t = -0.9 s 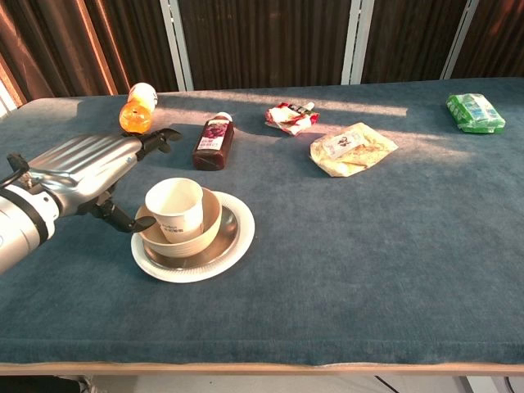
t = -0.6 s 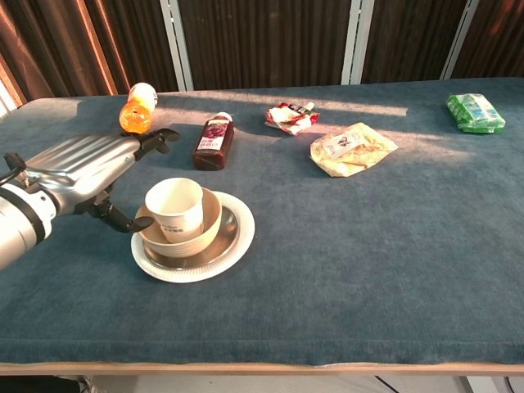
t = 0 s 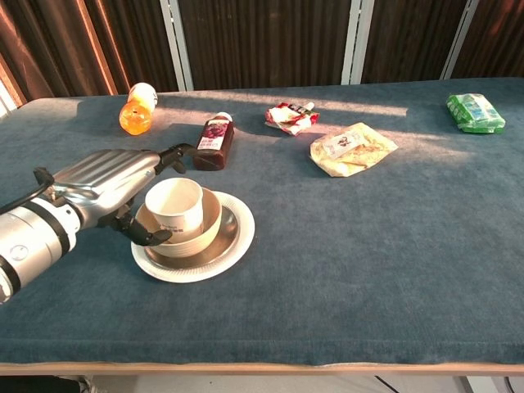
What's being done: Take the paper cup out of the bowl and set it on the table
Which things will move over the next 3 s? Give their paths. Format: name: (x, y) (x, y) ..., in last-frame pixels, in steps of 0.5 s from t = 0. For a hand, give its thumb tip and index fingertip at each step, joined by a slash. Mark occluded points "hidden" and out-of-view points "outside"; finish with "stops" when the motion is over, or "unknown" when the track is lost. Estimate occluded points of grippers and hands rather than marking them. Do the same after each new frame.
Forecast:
white paper cup: (176, 210) (170, 215) (117, 181) (45, 195) (29, 237) (30, 244) (30, 244)
five-fingered robot hand: (171, 233)/(197, 152) (176, 228)/(197, 157) (121, 191)/(142, 111) (40, 203)/(62, 125) (22, 251)/(46, 171) (0, 266)/(25, 174) outside

